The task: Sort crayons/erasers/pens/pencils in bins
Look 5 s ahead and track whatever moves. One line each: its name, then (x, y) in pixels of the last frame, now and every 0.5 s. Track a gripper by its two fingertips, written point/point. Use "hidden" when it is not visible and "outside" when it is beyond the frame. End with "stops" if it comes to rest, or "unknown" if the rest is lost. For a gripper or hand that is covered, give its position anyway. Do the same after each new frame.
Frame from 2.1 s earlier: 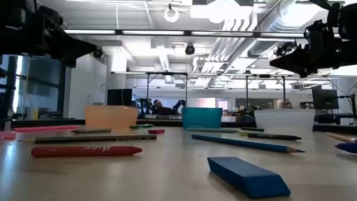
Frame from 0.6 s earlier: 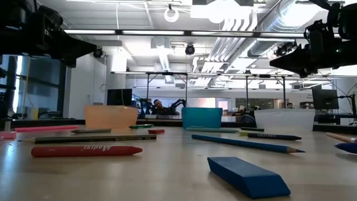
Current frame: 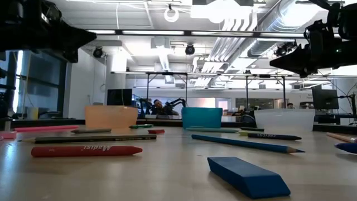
gray crayon: (91, 131) (91, 131) (91, 131) (91, 131) (91, 131) (91, 131) (91, 131) (100, 112) (108, 93) (118, 85) hidden
robot's left gripper: (97, 34)/(97, 34) (110, 41)/(110, 41) (115, 73)/(115, 73) (101, 96)/(101, 95) (100, 111)/(103, 110) (92, 129)/(95, 130) (91, 132)/(92, 132) (89, 129)/(89, 129) (109, 96)/(109, 96) (121, 80)/(121, 80) (122, 105)/(122, 106)

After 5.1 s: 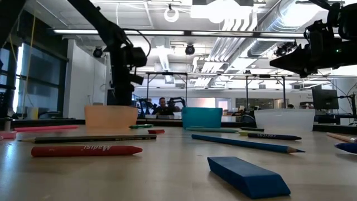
robot's left gripper: (121, 109)/(121, 109) (118, 119)/(118, 120) (120, 121)/(121, 121) (118, 118)/(119, 119) (136, 94)/(137, 94) (160, 75)/(160, 75) (176, 52)/(176, 52) (183, 41)/(183, 41) (184, 48)/(184, 48) (176, 64)/(176, 64) (154, 72)/(154, 72)

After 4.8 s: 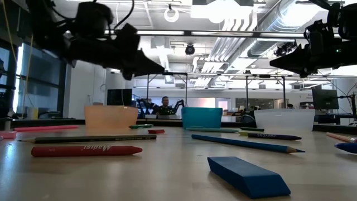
mint green pen: (212, 130) (212, 130) (212, 130) (212, 130) (212, 130) (212, 130) (212, 130) (212, 130) (214, 126) (218, 115) (241, 87)
robot's left gripper: (163, 70)/(163, 70) (143, 76)/(143, 76) (133, 77)/(133, 77) stops
robot's right gripper: (270, 65)/(270, 65) (270, 64)/(270, 64) (270, 53)/(270, 53) (265, 33)/(265, 33) (241, 46)/(241, 46) (222, 69)/(223, 70) (214, 102)/(218, 103) (215, 128)/(219, 127) (218, 132)/(220, 132) (225, 127)/(225, 127) (239, 82)/(239, 82)

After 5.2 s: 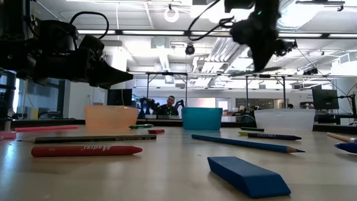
mint green pen: (255, 71) (340, 35) hidden hidden hidden hidden hidden hidden hidden hidden hidden
robot's left gripper: (133, 77)/(133, 77) (133, 77)/(133, 77) (136, 72)/(136, 72) (137, 71)/(137, 71) (137, 70)/(137, 70) (137, 71)/(137, 71) (137, 71)/(137, 71) (137, 71)/(137, 71) (136, 76)/(136, 76) stops
robot's right gripper: (261, 71)/(261, 71) outside outside outside outside outside outside outside (317, 32)/(317, 32) (268, 29)/(268, 29) (221, 37)/(221, 37)

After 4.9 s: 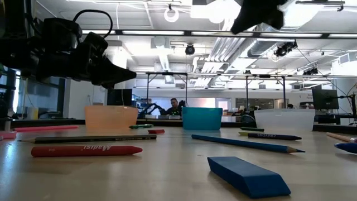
yellow eraser: (249, 133) (249, 133) (249, 133) (249, 133) (249, 133) (249, 133) (249, 133) (248, 121) (267, 107) (278, 107) hidden
robot's left gripper: (136, 76)/(136, 76) (136, 76)/(136, 76) (135, 81)/(135, 81) (141, 86)/(141, 86) (141, 89)/(141, 89) (141, 90)/(141, 90) (140, 90)/(140, 90) stops
robot's right gripper: (232, 33)/(232, 33) (180, 67)/(180, 67) (191, 92)/(191, 92) (245, 114)/(245, 115) (255, 122)/(257, 122) (257, 139)/(258, 137) (258, 138)/(258, 138) (251, 120)/(253, 120) (265, 92)/(267, 91) (277, 105)/(280, 105) (279, 116)/(282, 116)

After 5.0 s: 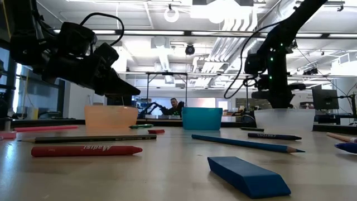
robot's left gripper: (139, 93)/(139, 93) (139, 93)/(139, 93) (139, 93)/(139, 93) (139, 93)/(139, 93) (145, 84)/(145, 84) (97, 98)/(97, 98) (52, 114)/(55, 114) (50, 120)/(55, 120) (49, 125)/(54, 125) (50, 125)/(55, 125) (54, 125)/(59, 125)
robot's right gripper: (279, 116)/(282, 116) (282, 122)/(286, 121) (282, 122)/(288, 120) (263, 92)/(264, 92) (246, 72)/(246, 72) (245, 71)/(245, 71) stops

